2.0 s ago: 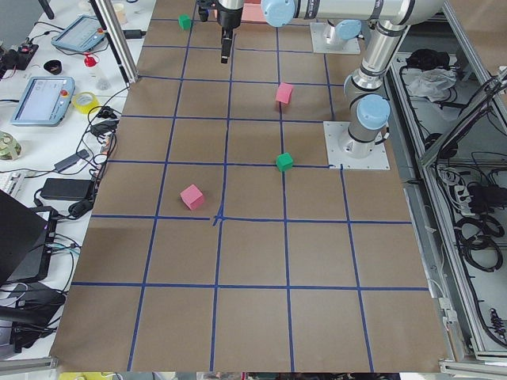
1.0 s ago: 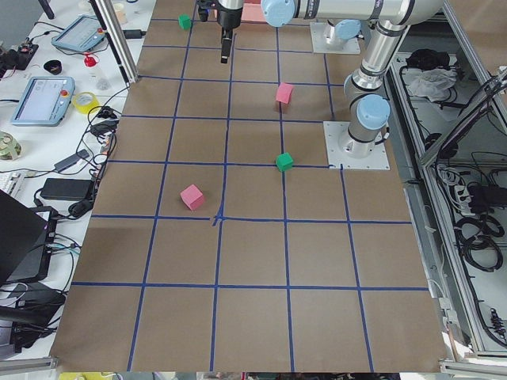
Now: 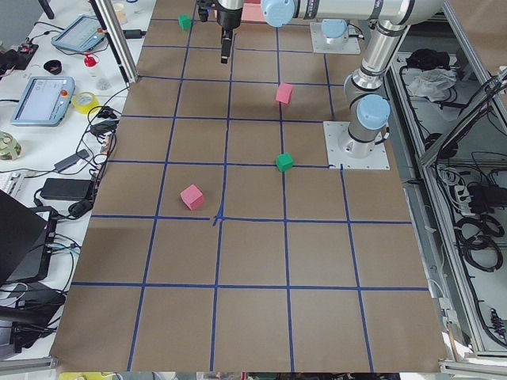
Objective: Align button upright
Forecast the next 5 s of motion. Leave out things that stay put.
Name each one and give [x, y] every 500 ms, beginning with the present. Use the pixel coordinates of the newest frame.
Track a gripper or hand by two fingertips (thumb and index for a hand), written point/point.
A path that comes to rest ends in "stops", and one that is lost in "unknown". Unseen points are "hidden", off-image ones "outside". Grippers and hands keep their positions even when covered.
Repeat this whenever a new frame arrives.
robot's right gripper: outside outside outside outside outside outside outside [236, 1]/outside [238, 2]/outside [240, 4]/outside [241, 5]/outside

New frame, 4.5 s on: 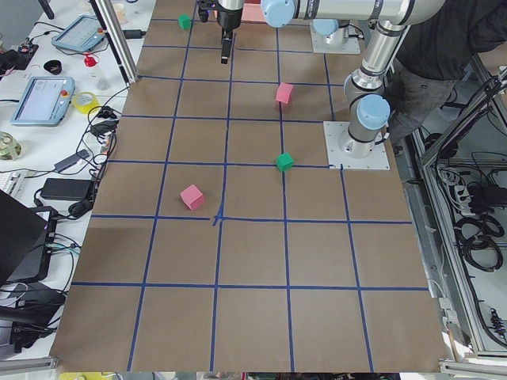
robot's right gripper: [240, 4]/outside [241, 5]/outside [242, 4]/outside [241, 6]/outside [240, 8]/outside [241, 9]/[241, 0] [241, 8]/[241, 3] outside outside outside [215, 12]/[216, 7]

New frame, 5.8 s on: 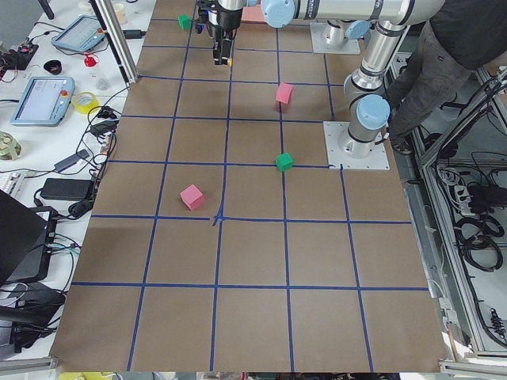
yellow-capped push button: [223, 62] [225, 70] [227, 78] stops
robot's right gripper: [217, 63]/[218, 59] [220, 78]/[221, 73] [220, 81]/[221, 76] [222, 82]/[222, 78] [223, 83]/[224, 78] [224, 84]/[225, 79] [224, 84]/[225, 78] [222, 77]/[223, 68] [220, 49]/[221, 38] [232, 7]/outside outside

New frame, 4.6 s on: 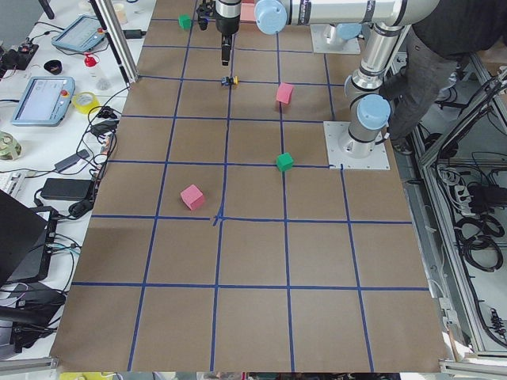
yellow-capped push button: [229, 81] [229, 81] [229, 81] [229, 81] [229, 81] [229, 81] [229, 81] [229, 81] [222, 77] [217, 74] hidden
hand on the left: outside [479, 31]/[472, 36] [448, 61]/[442, 65] [414, 94]/[410, 97] outside outside outside outside outside outside outside
hand on the right: outside [471, 17]/[478, 21] [448, 46]/[451, 51] [422, 79]/[422, 85] [433, 148]/[436, 156] [443, 216]/[450, 227] [451, 264]/[460, 276] outside outside outside outside
robot's left gripper: [225, 66]/[226, 48] [225, 71]/[225, 53] [232, 77]/[229, 60] [227, 85]/[224, 68] [227, 86]/[224, 71] [229, 82]/[227, 69] [232, 86]/[232, 74] [231, 87]/[231, 79] [228, 81]/[227, 76] [218, 77]/[216, 71] [227, 67]/[222, 62]

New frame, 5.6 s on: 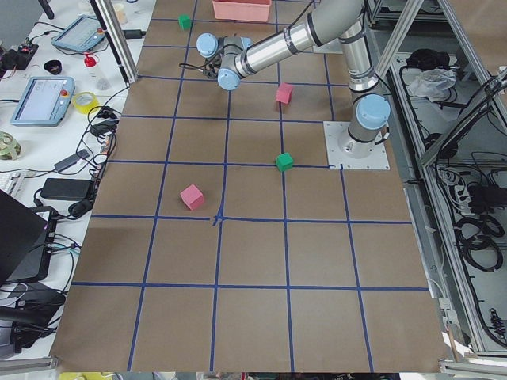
robot's left gripper: [231, 69]/[224, 66] [233, 73]/[226, 71] [234, 73]/[222, 69] [227, 62]/[211, 51] [221, 44]/[208, 26] [222, 48]/[220, 29] [223, 55]/[226, 39] [223, 56]/[225, 39] [226, 59]/[228, 42] stops

